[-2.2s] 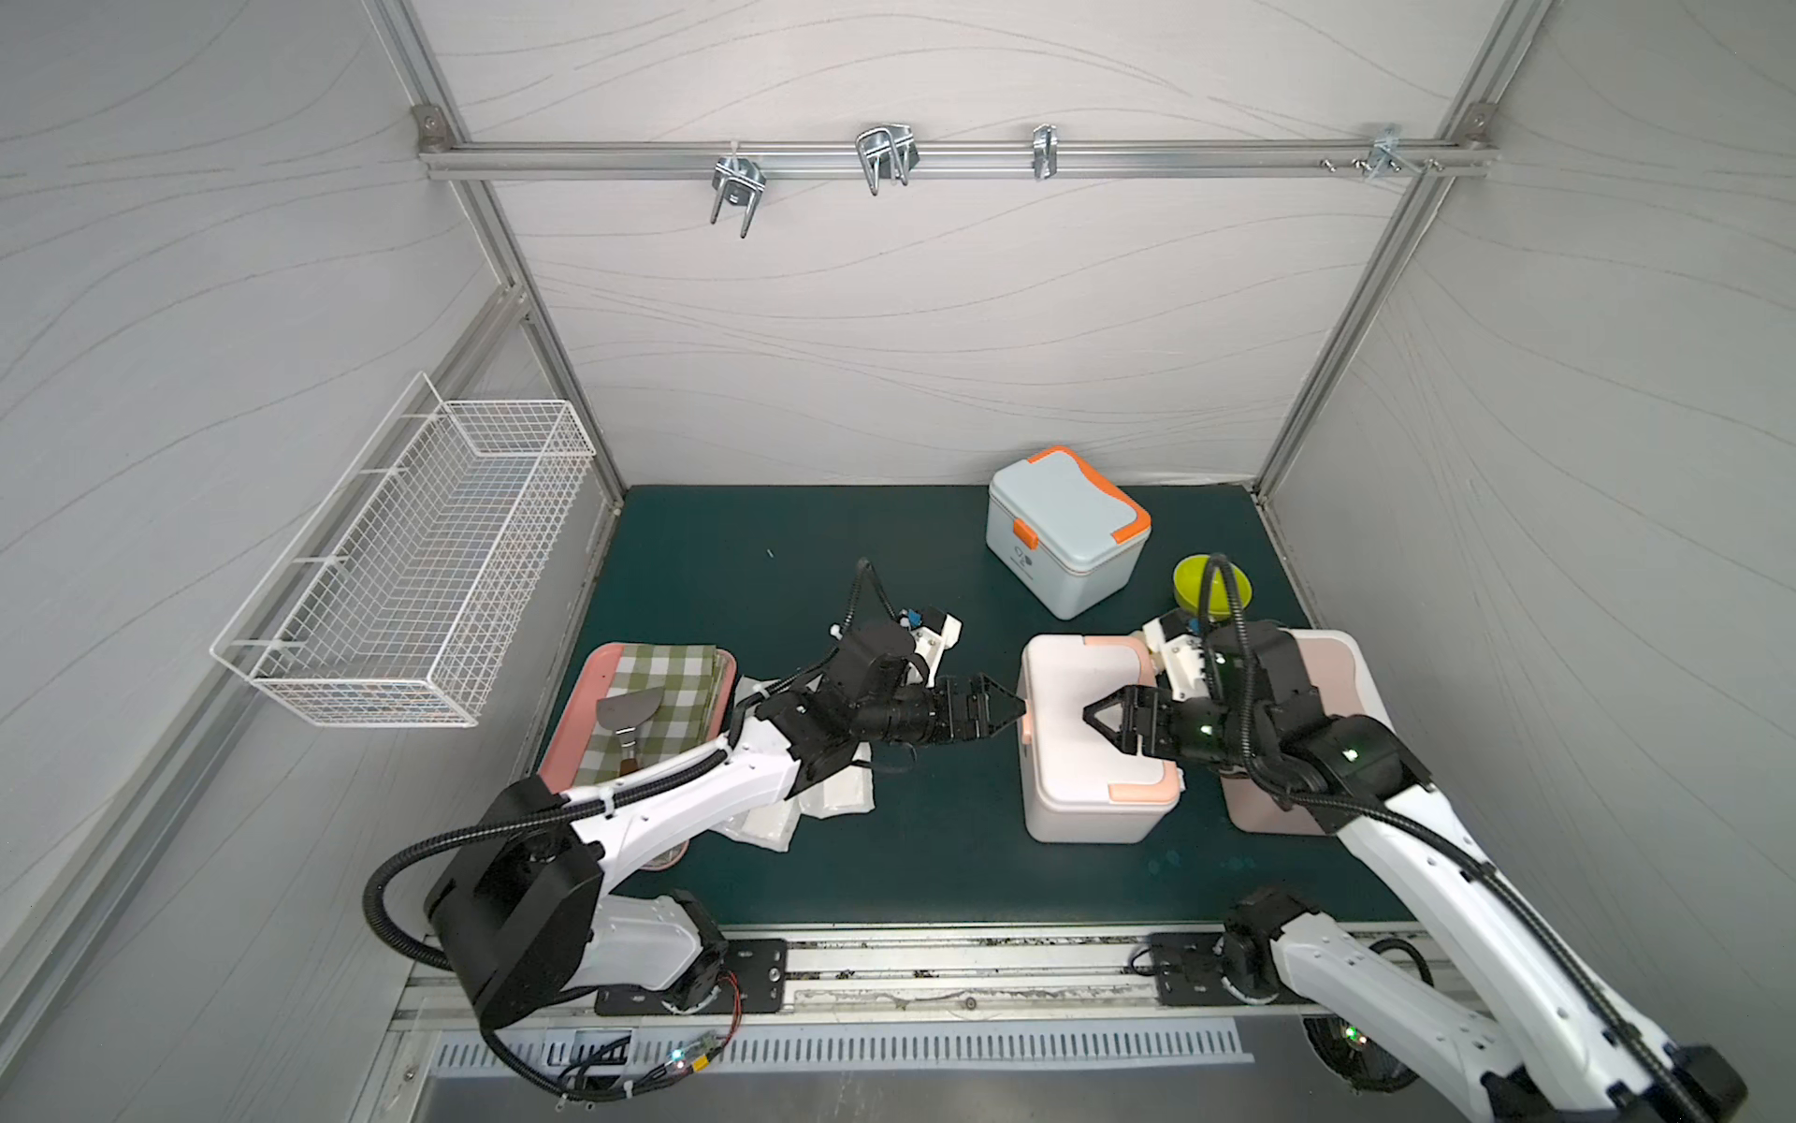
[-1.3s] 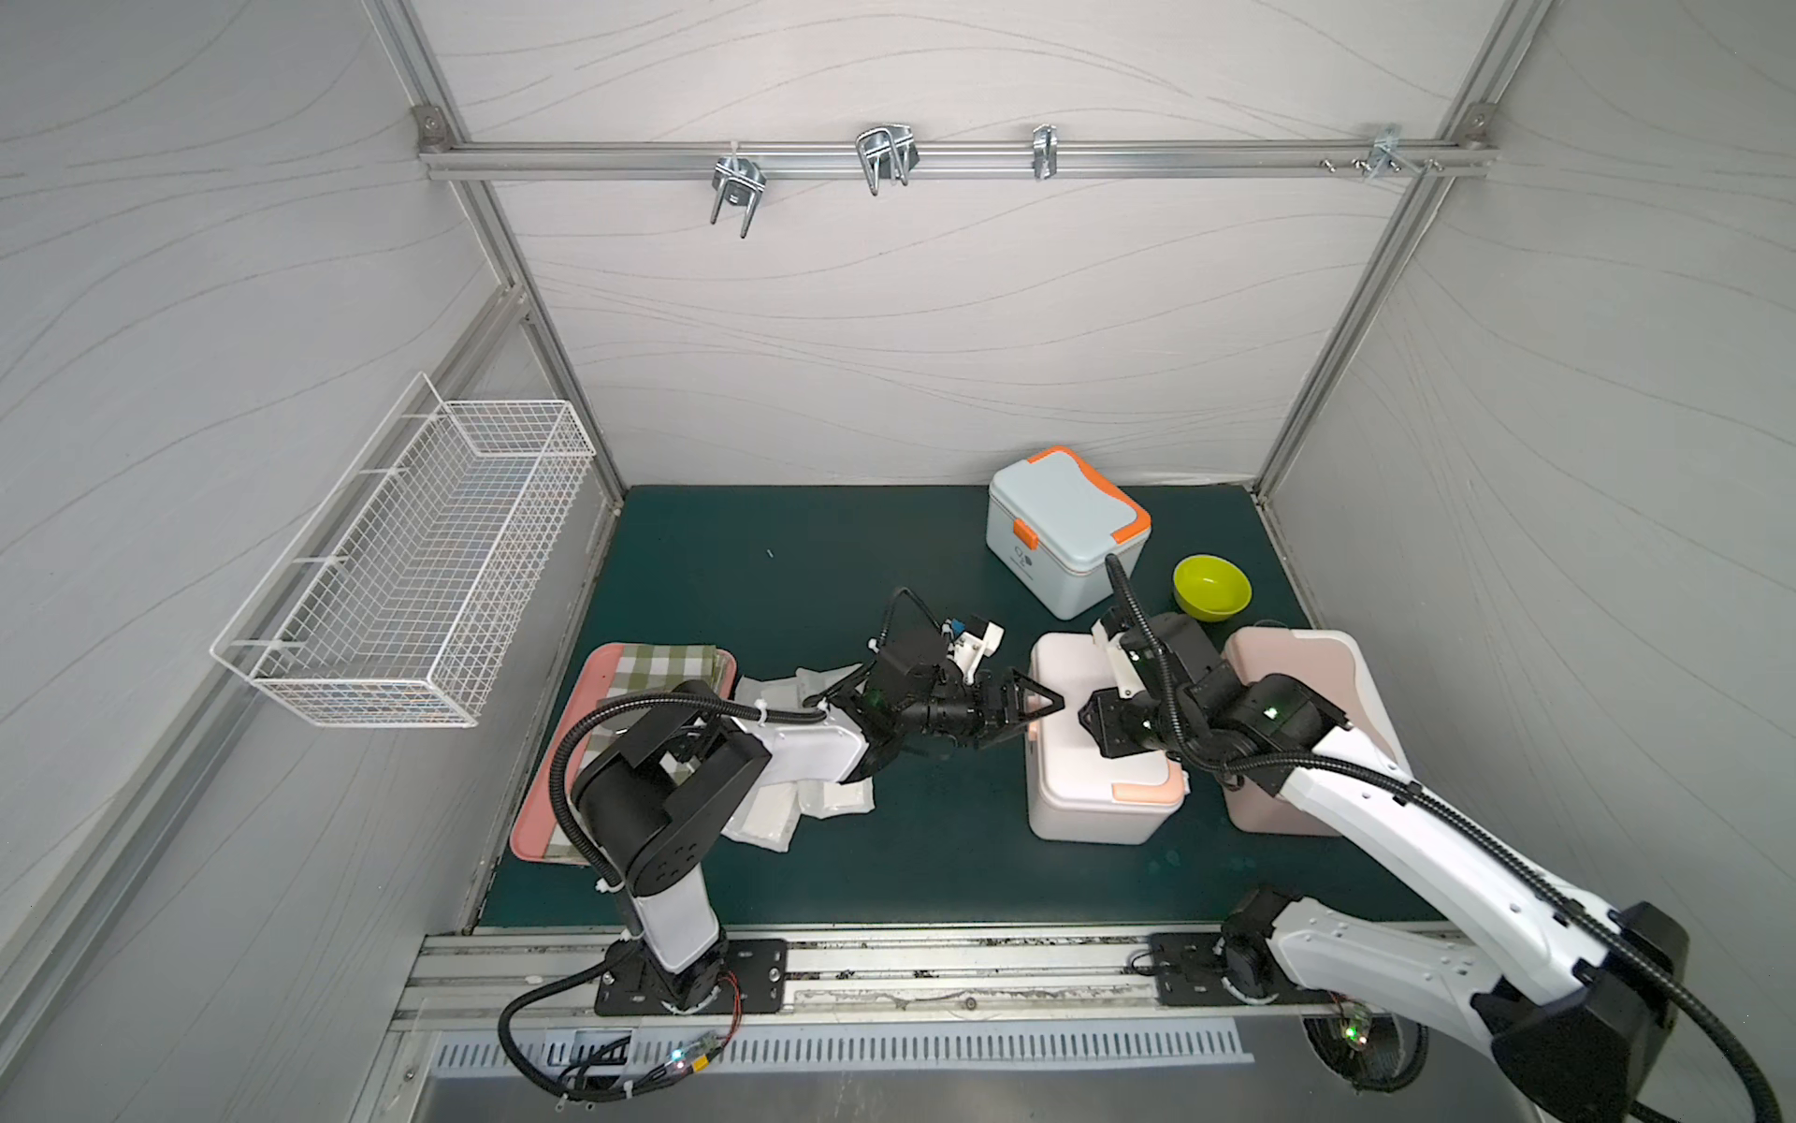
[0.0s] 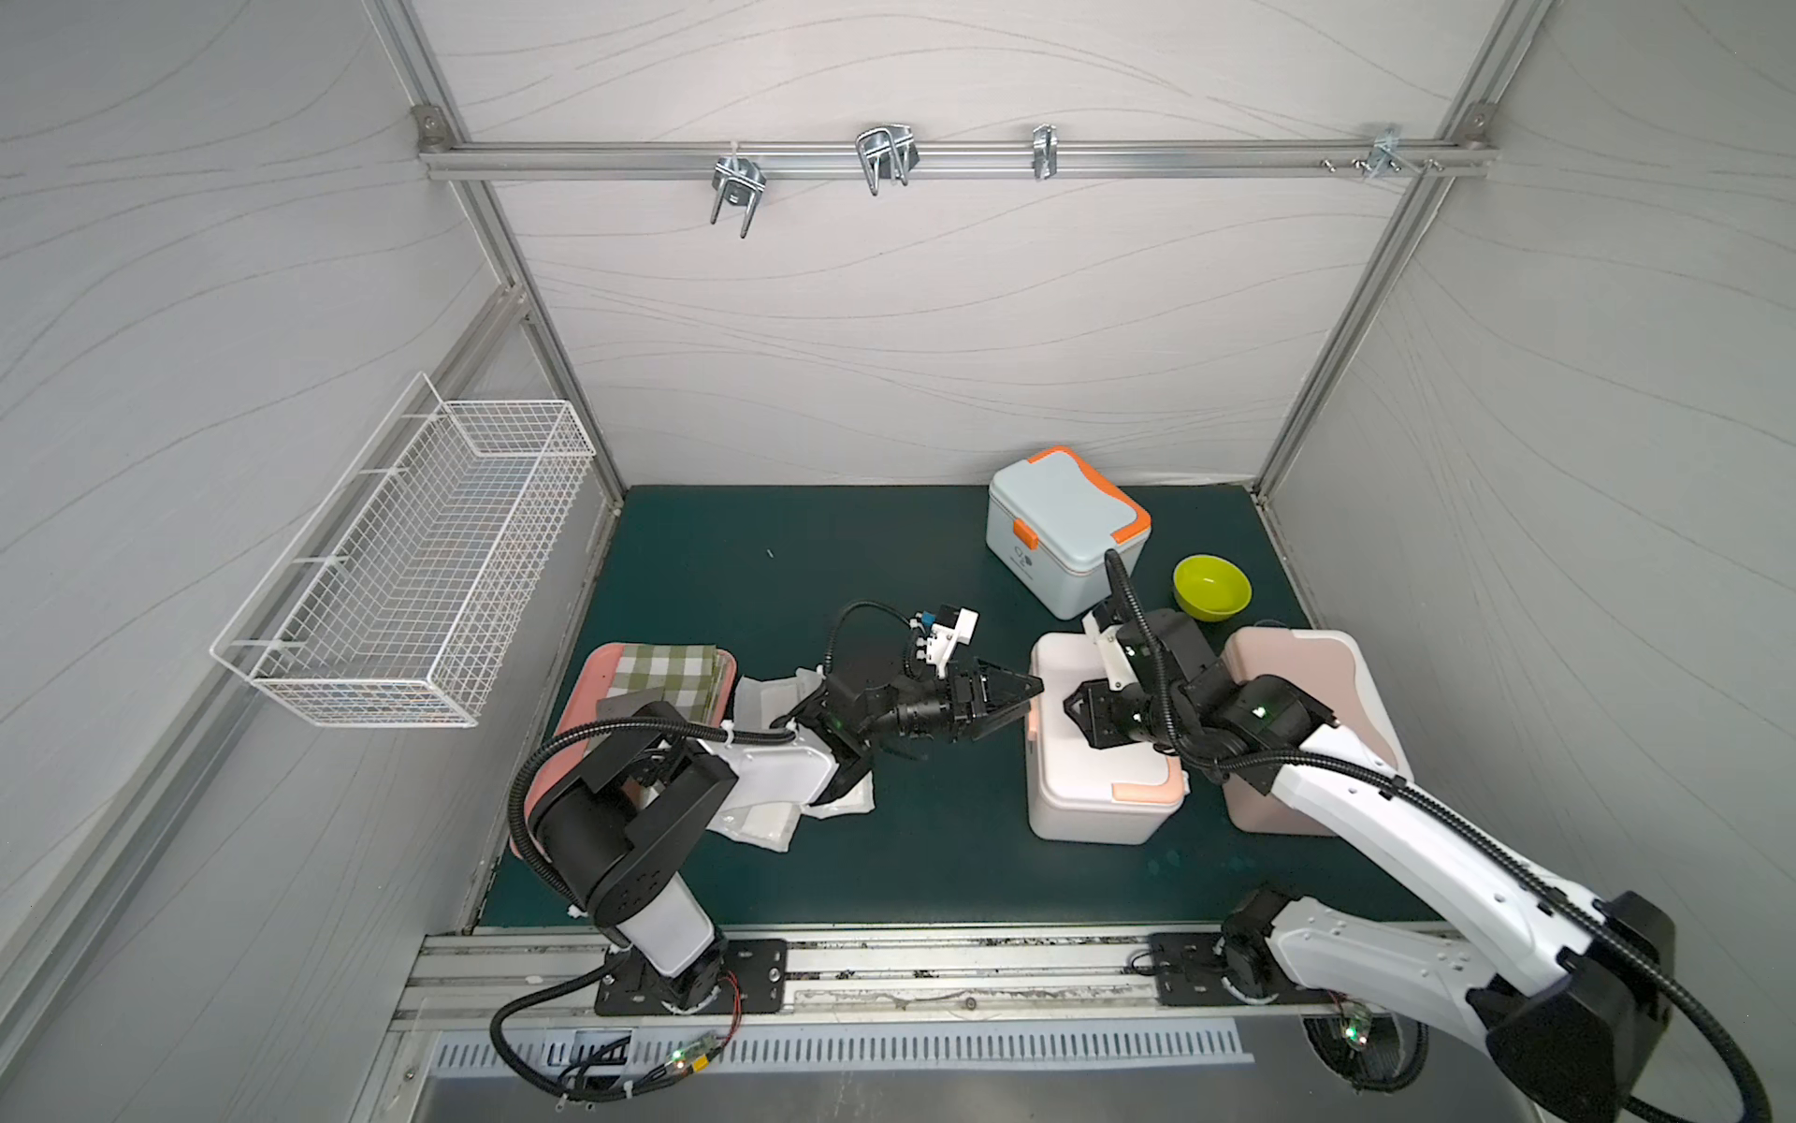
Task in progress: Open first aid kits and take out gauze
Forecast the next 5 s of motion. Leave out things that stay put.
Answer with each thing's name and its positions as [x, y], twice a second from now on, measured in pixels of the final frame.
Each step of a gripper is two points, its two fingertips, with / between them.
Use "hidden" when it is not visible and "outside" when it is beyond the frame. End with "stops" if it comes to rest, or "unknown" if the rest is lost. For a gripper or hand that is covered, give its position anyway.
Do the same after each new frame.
white and pink first aid kit: [1103, 738] [1104, 738] [1106, 738] [1105, 739] [1103, 741] [1103, 741] [1103, 741] [1102, 741] [1098, 741] [1086, 741] [1064, 738]
left gripper: [1044, 685]/[1027, 710] [1047, 697]/[1029, 723] [1054, 706]/[1032, 734] [1048, 708]/[1028, 734] [1038, 703]/[1021, 725] [1029, 702]/[1019, 719] [1055, 719]/[1047, 747] [1034, 715]/[1027, 744] [1000, 719]/[997, 743] [993, 716]/[989, 736] [997, 708]/[986, 727]
right gripper: [1064, 705]/[1083, 727] [1076, 710]/[1093, 733] [1075, 704]/[1093, 726] [1068, 702]/[1088, 724] [1069, 705]/[1088, 727] [1084, 711]/[1101, 732] [1131, 699]/[1148, 730] [1118, 708]/[1137, 738] [1111, 709]/[1130, 736] [1094, 704]/[1114, 726] [1085, 700]/[1104, 722]

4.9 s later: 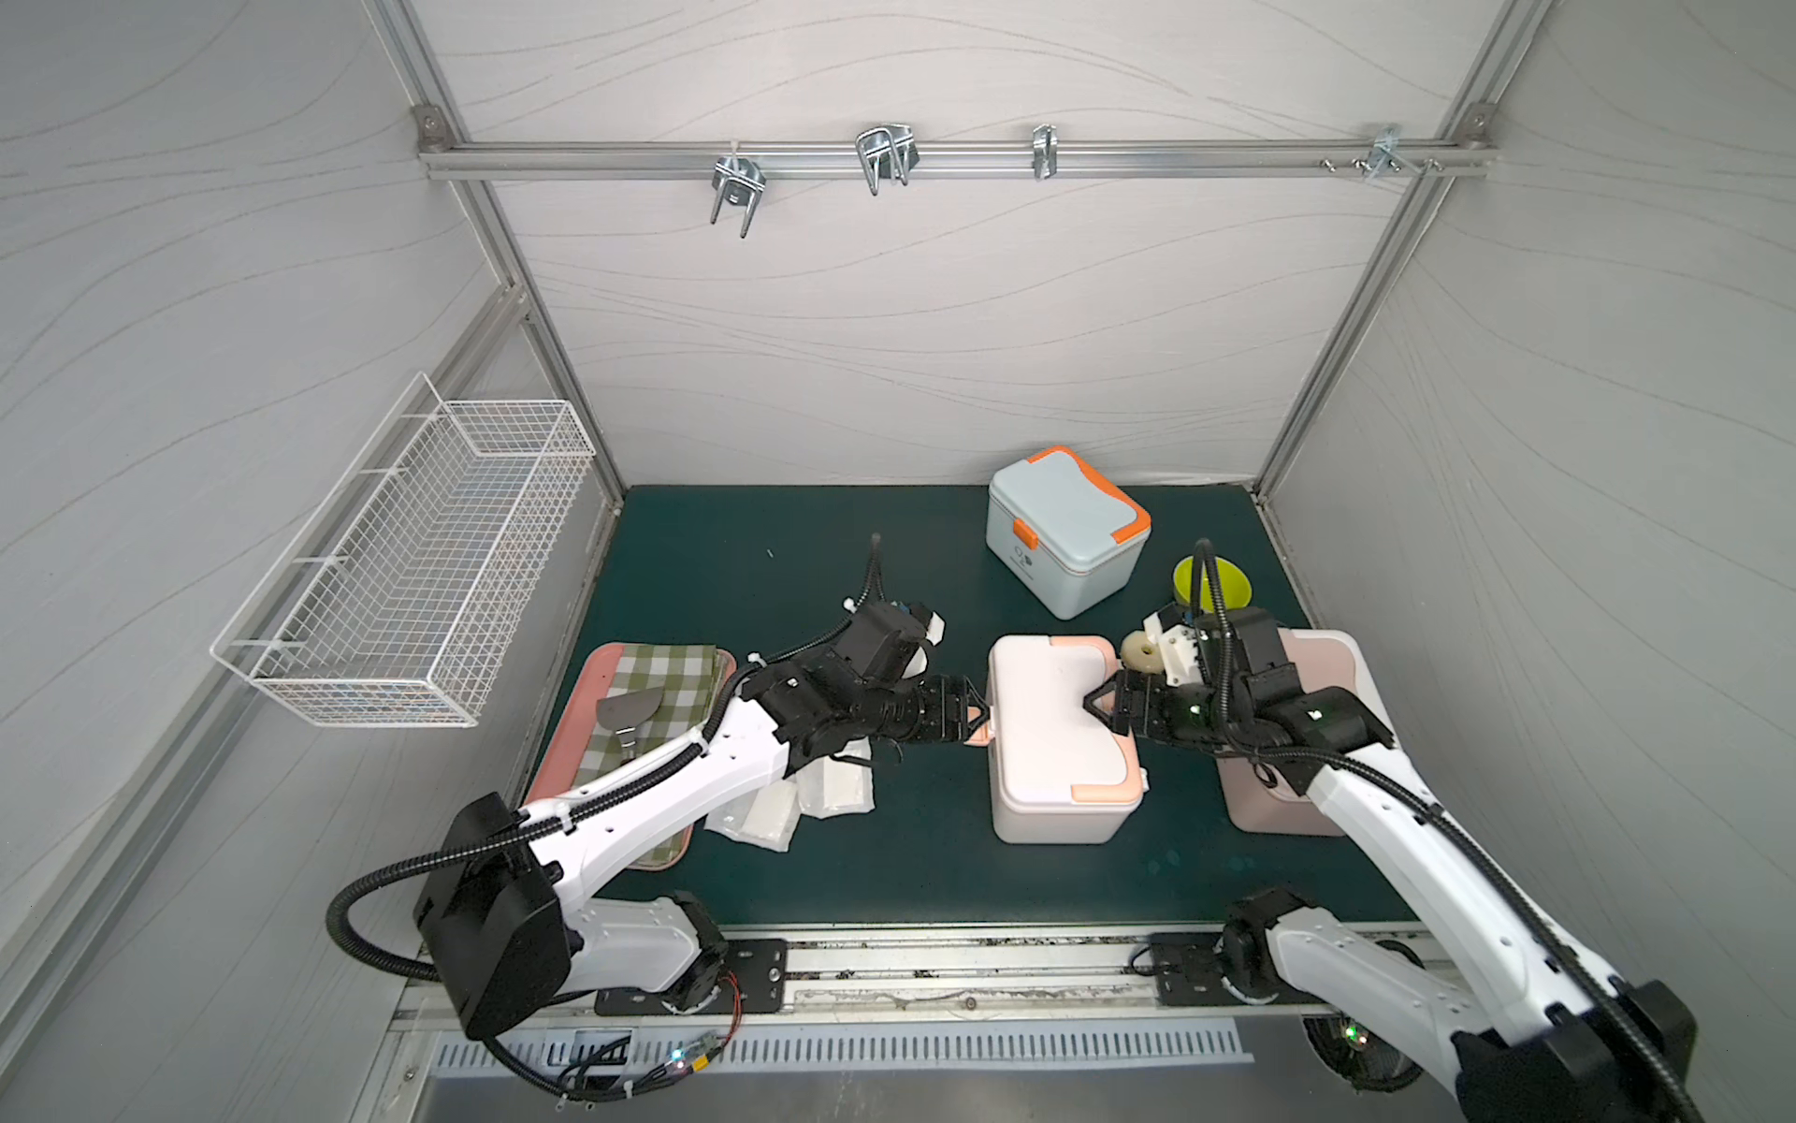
white and pink first aid kit: [1064, 738] [1064, 738] [1064, 738] [1058, 736] [1058, 733] [1065, 733] [1072, 733] [1089, 726] [1100, 716] [1079, 700] [1088, 699]
pink divided insert tray: hidden hidden hidden hidden [1058, 722] [1057, 722] [1055, 722] [1055, 722] [1055, 722] [1027, 698] [1021, 693]
white gauze packet: hidden hidden hidden hidden hidden hidden [1072, 682] [1072, 682] [1072, 682] [1049, 661] [1044, 657]
white gauze packet: hidden hidden hidden hidden hidden hidden [1086, 761] [1086, 761] [1086, 761] [1058, 737] [1052, 733]
left gripper: [991, 707]/[982, 727] [1021, 710]/[1003, 727] [1027, 710]/[1007, 727] [1033, 705]/[1010, 722] [1036, 691]/[1010, 707] [1113, 657]/[1089, 672] [1190, 623]/[1167, 637] [1186, 629]/[1164, 642] [1122, 643]/[1111, 654] [1064, 664]/[1055, 685] [1050, 641]/[1039, 659]
right gripper: [1083, 699]/[1103, 722] [1093, 704]/[1110, 724] [1092, 705]/[1111, 724] [1086, 699]/[1106, 722] [1078, 696]/[1100, 719] [1128, 684]/[1151, 729] [1179, 671]/[1201, 738] [1177, 677]/[1203, 736] [1179, 677]/[1201, 722] [1153, 686]/[1182, 729] [1161, 672]/[1188, 714]

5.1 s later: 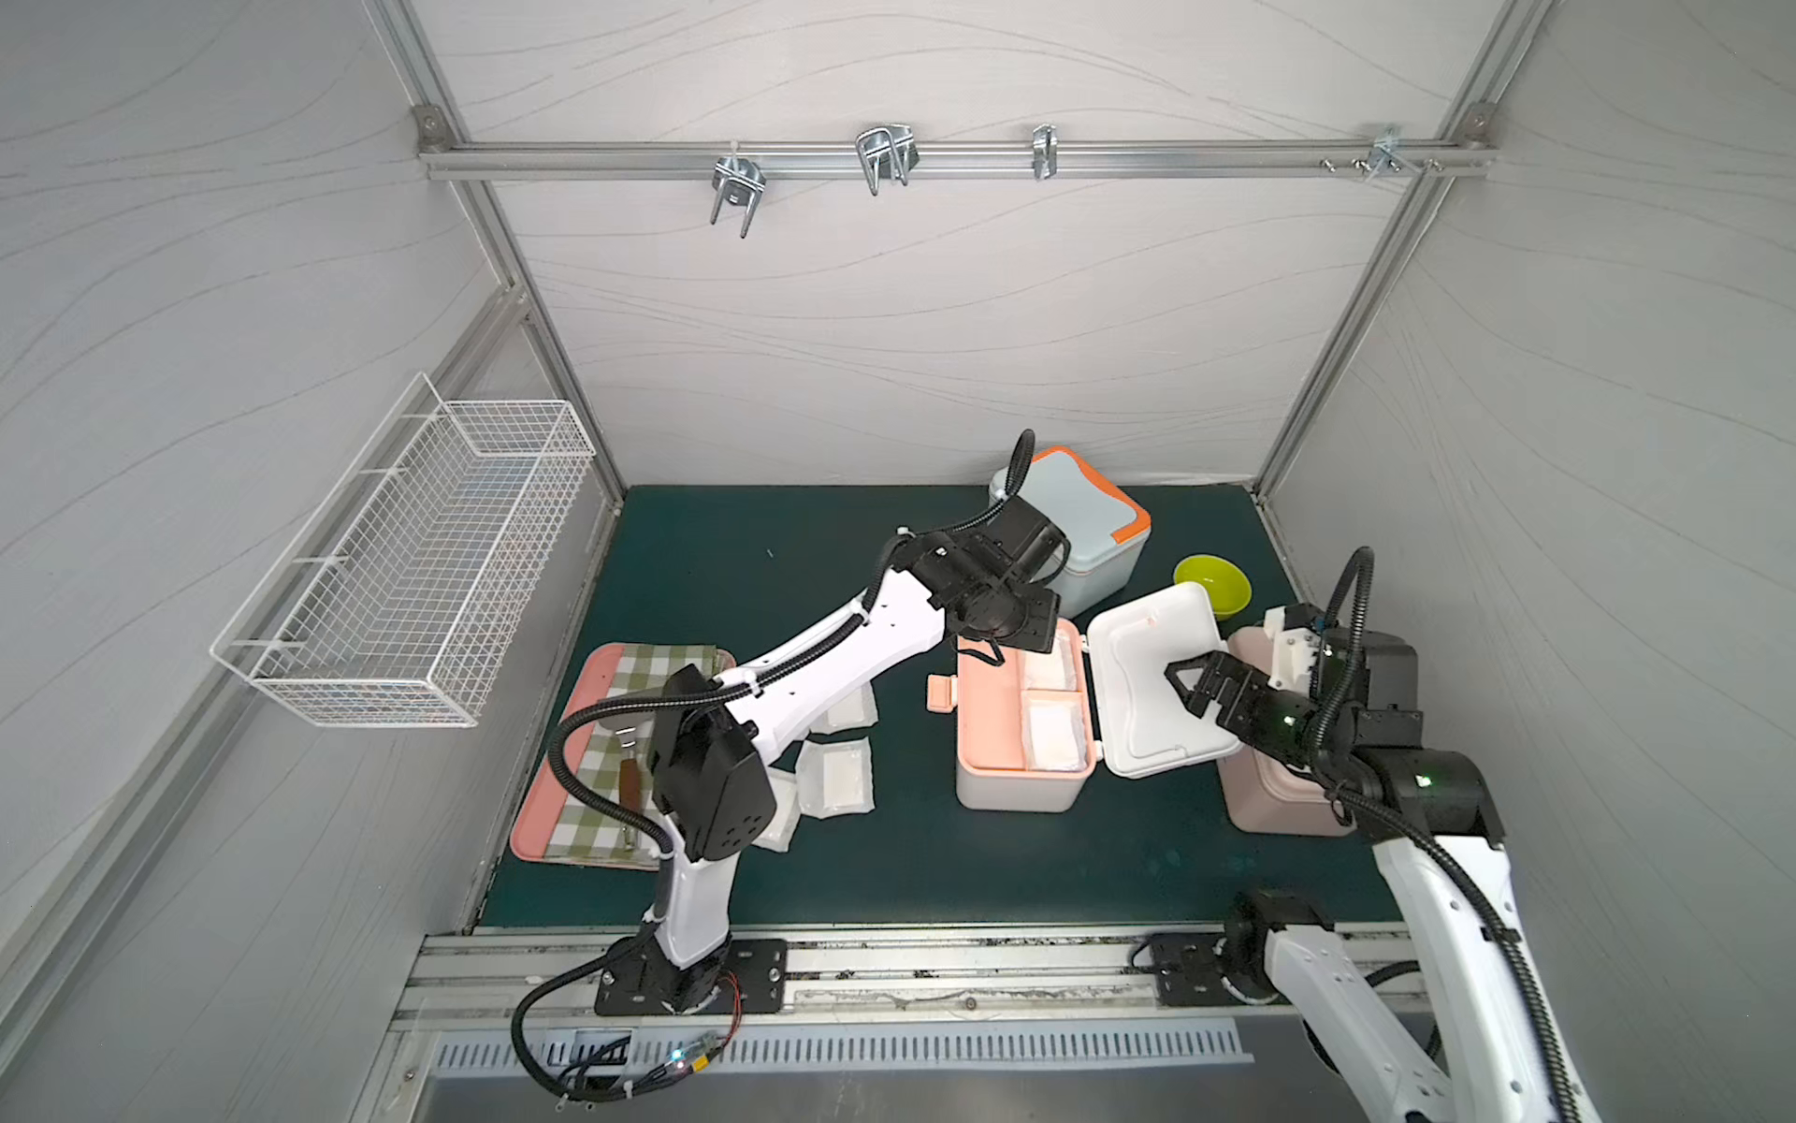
white gauze packet: [1044, 657] [1044, 657] [1044, 657] [1044, 657] [1044, 648] [1020, 633] [930, 637] [862, 665] [888, 669] [903, 678] [901, 688]
left gripper: [1050, 634]/[1038, 651] [1054, 639]/[1043, 658] [1052, 646]/[1041, 665] [1052, 646]/[1044, 660] [1052, 632]/[1047, 646] [1018, 608]/[1015, 619] [914, 614]/[913, 626] [845, 643]/[845, 654] [867, 649]/[867, 661] [882, 660]/[881, 673] [884, 663]/[878, 685]
right gripper: [1165, 668]/[1190, 710] [1167, 666]/[1192, 705] [1170, 668]/[1195, 705] [1179, 671]/[1198, 705] [1184, 665]/[1201, 702] [1153, 660]/[1193, 707] [1059, 712]/[1114, 752] [1027, 727]/[1080, 761] [1030, 729]/[1080, 762] [1035, 731]/[1082, 766] [1047, 738]/[1089, 775]

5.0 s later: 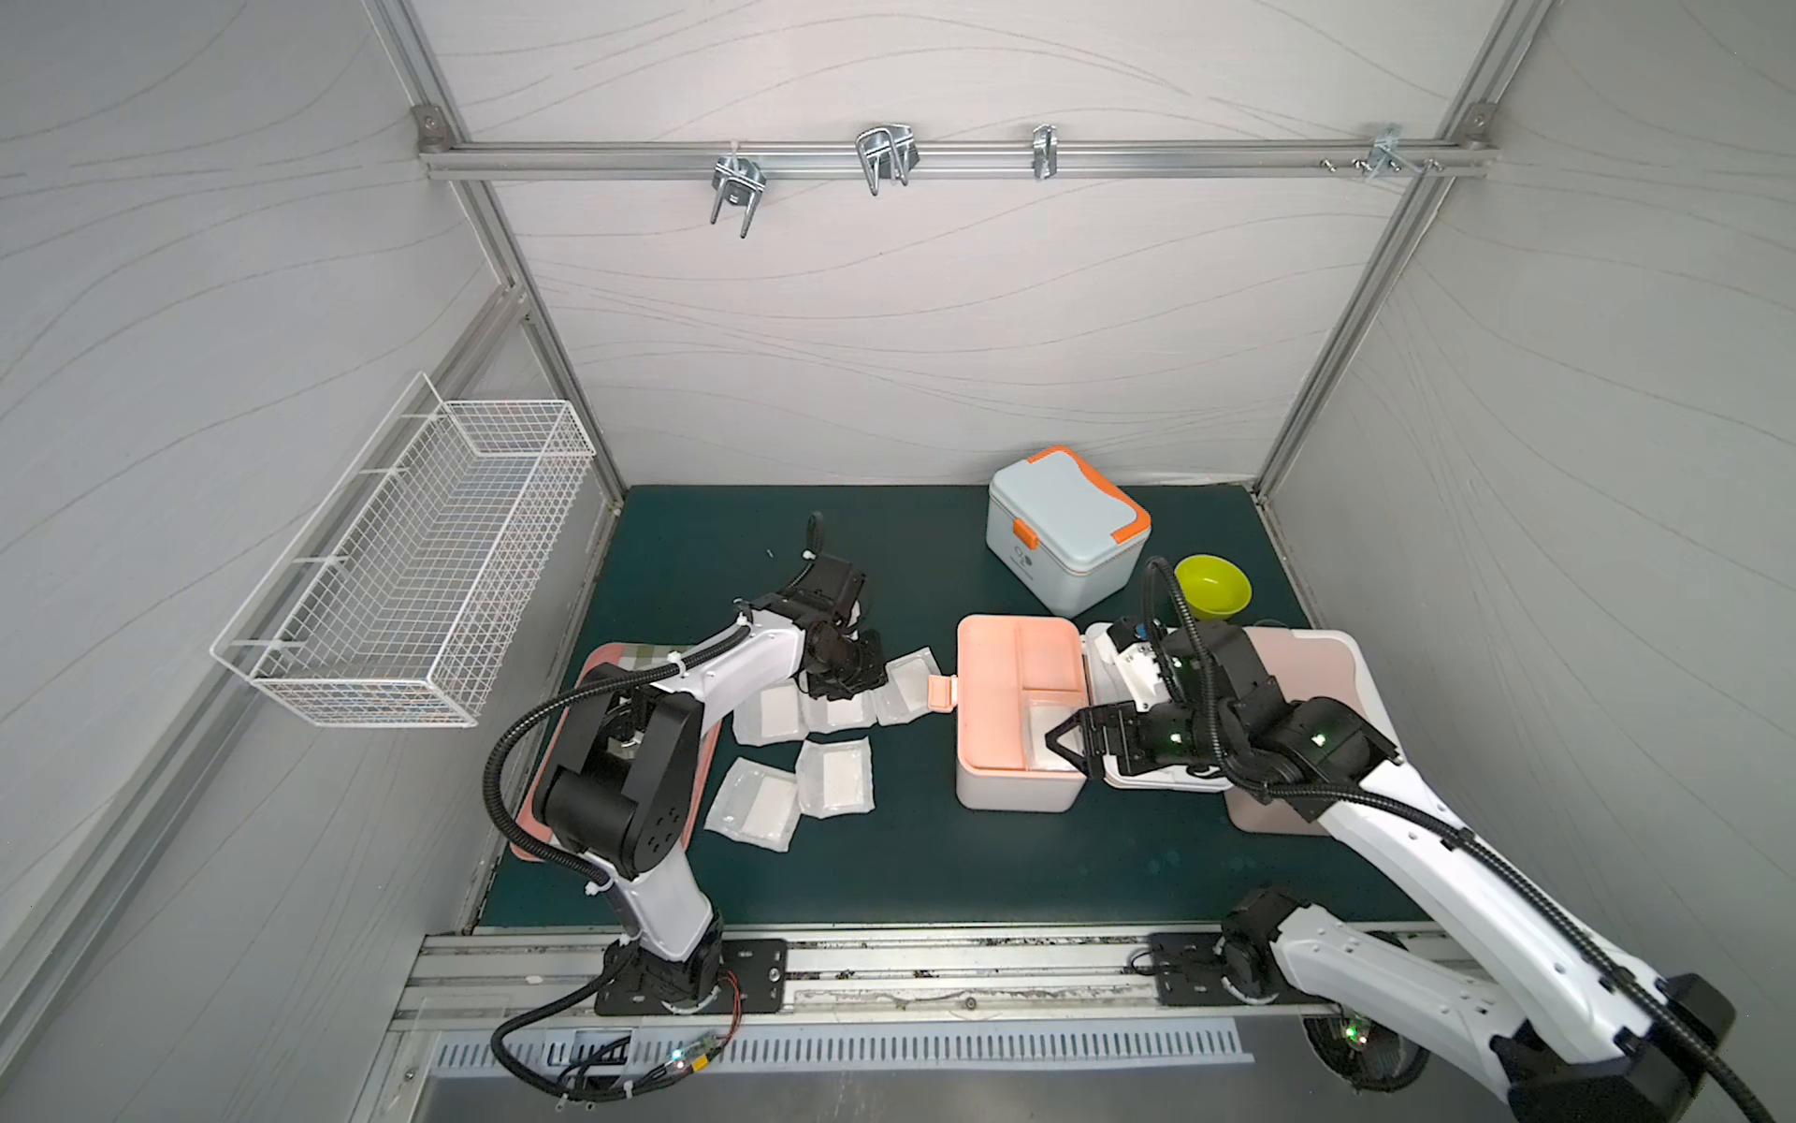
white gauze packet: [1052, 733] [1052, 733] [1052, 733] [1052, 733] [1052, 733] [1052, 733] [1052, 733] [1051, 733] [1046, 731] [1028, 723] [958, 711]
left gripper: [884, 663]/[878, 685] [896, 646]/[892, 673] [920, 665]/[915, 696] [946, 669]/[941, 706] [975, 672]/[969, 711] [1020, 688]/[1010, 725] [1044, 707]/[1034, 738] [1050, 713]/[1043, 735] [1045, 711]/[1041, 726] [1021, 699]/[1019, 710] [937, 690]/[937, 701]
right gripper: [1047, 738]/[1089, 775] [1079, 741]/[1122, 787] [1115, 739]/[1160, 800] [1131, 736]/[1176, 805] [1119, 729]/[1161, 792] [1107, 711]/[1140, 762] [1120, 700]/[1149, 748] [1117, 700]/[1148, 750] [1119, 698]/[1150, 749] [1119, 700]/[1153, 752] [1094, 722]/[1142, 775]

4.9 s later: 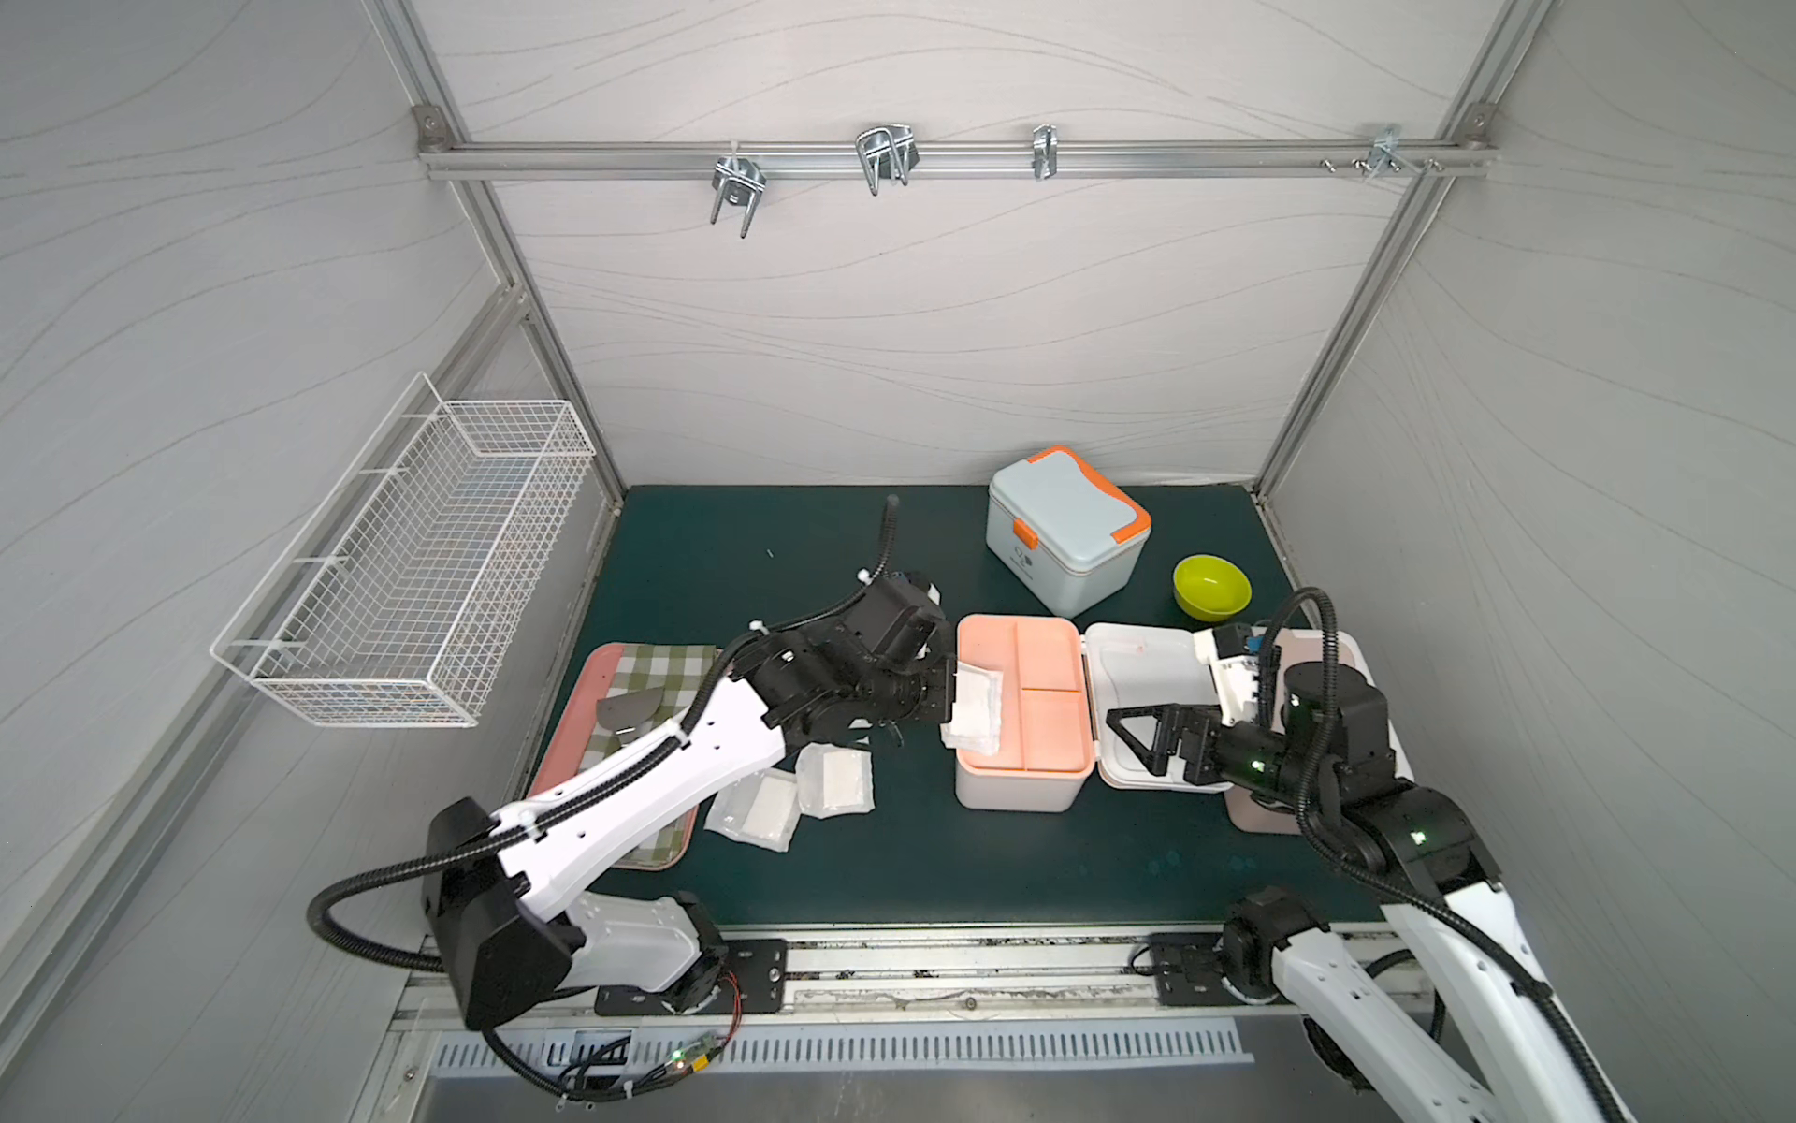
white gauze packet: [974, 707] [892, 724] [898, 740] [904, 756] stops
left gripper: [954, 685]/[954, 696] [870, 710]/[870, 722] [878, 721]/[877, 736] [886, 732]/[884, 750] [894, 739]/[890, 759] [899, 726]/[895, 752] [899, 712]/[892, 747] [906, 716]/[893, 756] [941, 741]/[931, 769] [964, 746]/[952, 771] [983, 744]/[968, 770]
right gripper: [1106, 716]/[1153, 772] [1047, 744]/[1097, 786] [1048, 741]/[1092, 783] [1049, 738]/[1087, 780] [1048, 736]/[1083, 778] [1041, 739]/[1082, 778] [1024, 737]/[1071, 773] [997, 688]/[1020, 720] [993, 659]/[1006, 685] stops

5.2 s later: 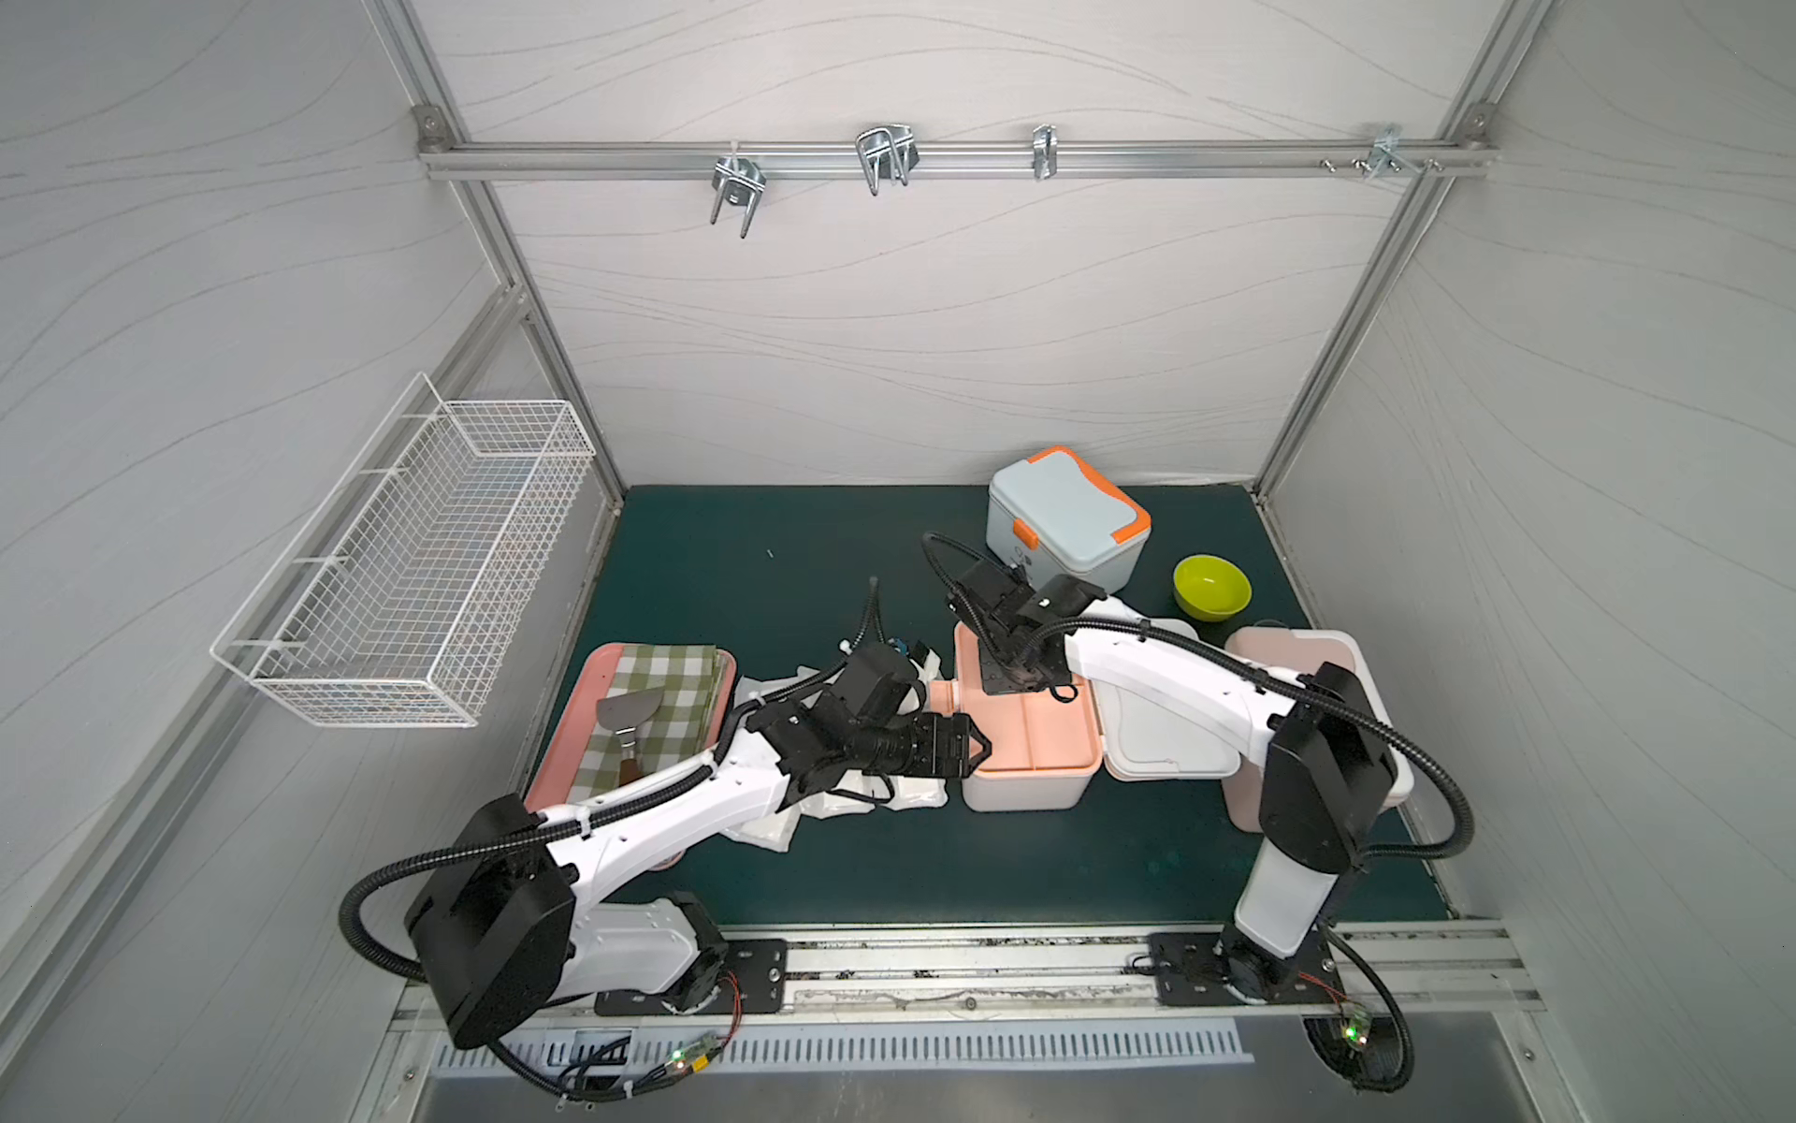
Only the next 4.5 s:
pink divided insert tray: [1027, 693] [1043, 681] [1147, 673] [1236, 684] [1147, 680] [1059, 677] [1030, 686] stops
left gripper: [991, 744]/[974, 769] [974, 729]/[957, 762] [920, 719]/[898, 772] [882, 723]/[852, 792] [911, 721]/[886, 778] [940, 719]/[919, 764] [943, 720]/[923, 764] [943, 722]/[923, 764] [984, 703]/[966, 743] [1052, 671]/[1038, 707]
right gripper: [985, 671]/[996, 691] [1004, 665]/[1012, 682] [1121, 651]/[1132, 681] [1223, 644]/[1237, 685] [1125, 646]/[1136, 677] [1027, 648]/[1036, 670] [995, 658]/[1003, 676] [986, 663]/[996, 686] [1035, 675]/[1049, 705] [1120, 696]/[1137, 730]

